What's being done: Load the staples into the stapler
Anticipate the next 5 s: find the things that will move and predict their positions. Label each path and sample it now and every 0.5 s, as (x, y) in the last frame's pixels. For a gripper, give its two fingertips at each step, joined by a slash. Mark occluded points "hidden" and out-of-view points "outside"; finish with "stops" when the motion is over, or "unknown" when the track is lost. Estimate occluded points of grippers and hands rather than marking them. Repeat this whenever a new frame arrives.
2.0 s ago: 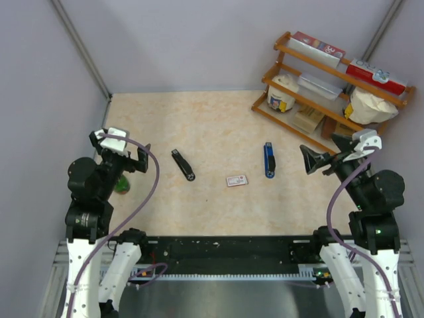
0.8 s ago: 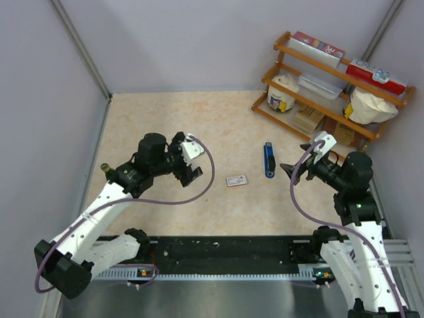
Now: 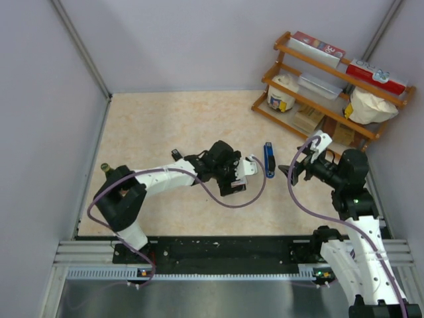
robot's left gripper: (233, 170)/(237, 192) (238, 169)/(241, 190) (238, 172)/(240, 187) (235, 177)/(236, 187) (228, 182)/(230, 193) (229, 178)/(231, 197) (231, 176)/(234, 195) (233, 181)/(235, 195) (232, 185)/(233, 194) (231, 179)/(233, 188) (235, 182)/(235, 192)
robot's right gripper: (279, 165)/(298, 148) (280, 165)/(299, 147) (280, 165)/(299, 147) (280, 165)/(298, 147) (275, 172)/(289, 151) (264, 182)/(271, 161) (264, 182)/(272, 159) (266, 180)/(274, 156) (267, 179)/(275, 156) (265, 181)/(272, 159) (255, 190)/(257, 166)

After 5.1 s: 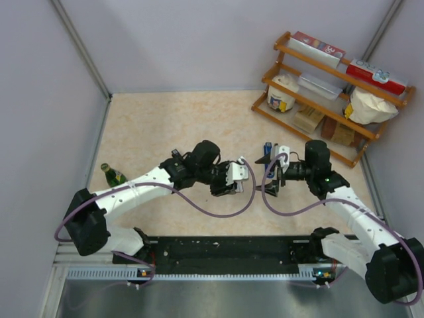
small white and red staple box: (238, 185) (240, 185) (240, 185) (241, 185) (241, 185) (241, 185) (240, 192) (237, 202) stops
robot's left gripper: (235, 183)/(235, 193) (237, 184)/(237, 195) (237, 184)/(237, 194) (238, 182)/(238, 193) (238, 183)/(238, 194) (238, 183)/(238, 194) (238, 183)/(238, 194) (237, 180)/(238, 193) (234, 185)/(240, 205) stops
robot's right gripper: (253, 187)/(255, 163) (246, 192)/(246, 168) (245, 195)/(243, 172) (244, 196)/(243, 176) (244, 193)/(243, 178) (243, 191)/(242, 181) (243, 191)/(243, 185) (244, 190)/(244, 183) (254, 180)/(256, 171) (258, 178)/(261, 169) (260, 181)/(263, 171)

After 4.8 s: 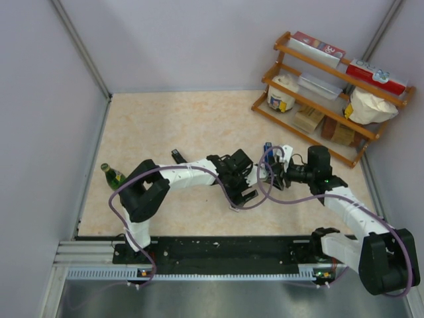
robot's left gripper: (234, 190)/(242, 207) (236, 191)/(243, 204) (236, 190)/(239, 198) (234, 188)/(240, 203) (235, 192)/(238, 200) (231, 189)/(234, 198) (233, 185)/(236, 195) (235, 184)/(237, 194) (235, 183)/(237, 194) (236, 183)/(238, 193) (233, 182)/(234, 202)
robot's right gripper: (261, 179)/(265, 169) (260, 181)/(264, 171) (259, 181)/(263, 171) (259, 182)/(262, 171) (259, 183)/(262, 173) (256, 184)/(257, 175) (254, 179)/(256, 172) (250, 178)/(252, 172) (246, 184)/(247, 180) (245, 184)/(246, 180) (249, 181)/(251, 176)

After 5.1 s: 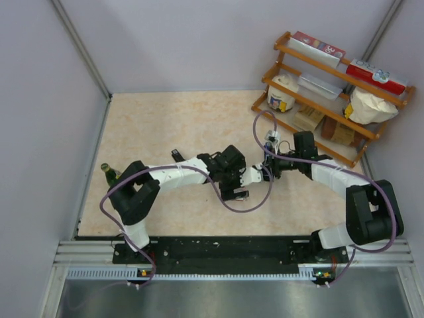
robot's left gripper: (232, 179)/(234, 199) (235, 182)/(235, 199) (235, 185)/(235, 200) (235, 185)/(236, 199) (236, 185)/(237, 199) (236, 188)/(237, 197) (232, 191)/(233, 200) (236, 183)/(238, 192) (239, 179)/(242, 188) stops
robot's right gripper: (252, 178)/(253, 173) (254, 176)/(256, 172) (257, 173)/(259, 169) (261, 170)/(263, 166) (264, 170)/(266, 167) (264, 167)/(266, 165) (263, 166)/(265, 165) (259, 171)/(261, 169) (251, 178)/(253, 177) (247, 179)/(249, 178) (247, 179)/(248, 179)

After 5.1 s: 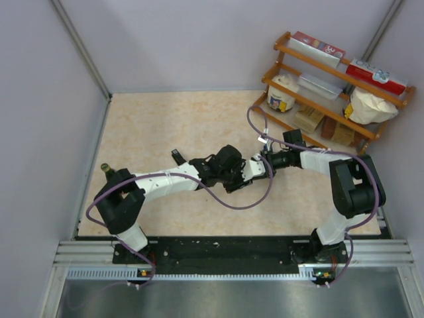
small white and red staple box: hidden hidden hidden (239, 189) hidden hidden hidden hidden (237, 196) (236, 197) (234, 199)
robot's left gripper: (239, 179)/(242, 188) (238, 179)/(241, 189) (235, 181)/(238, 191) (231, 184)/(233, 194) (227, 187)/(230, 198) (225, 189)/(228, 201) (225, 191)/(227, 201) (224, 192)/(227, 201) (225, 193)/(226, 203) (225, 195)/(226, 204) (222, 197)/(224, 207)
robot's right gripper: (248, 179)/(248, 179) (248, 180)/(248, 180) (251, 179)/(251, 179) (251, 179)/(253, 178) (250, 180)/(254, 178) (245, 182)/(251, 179) (246, 182)/(253, 178) (249, 181)/(255, 177) (245, 186)/(251, 181) (244, 192)/(248, 187) (242, 193)/(245, 190)

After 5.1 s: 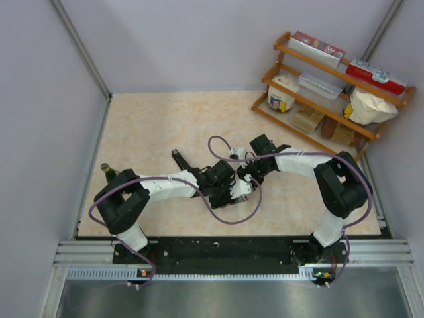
robot's left gripper: (222, 197)/(224, 207) (222, 197)/(224, 207) (222, 198)/(223, 207) (222, 198)/(223, 207) (221, 195)/(223, 208) (219, 188)/(223, 209) (196, 165)/(205, 187) (186, 179)/(193, 200) (181, 180)/(189, 201) (180, 181)/(188, 203) (165, 171)/(179, 187)
robot's right gripper: (242, 193)/(245, 190) (243, 194)/(243, 193) (244, 194)/(244, 194) (245, 193)/(245, 193) (245, 193)/(247, 191) (244, 193)/(247, 183) (245, 185)/(246, 172) (243, 195)/(242, 184) (242, 198)/(241, 187) (238, 188)/(239, 178) (242, 197)/(241, 187)

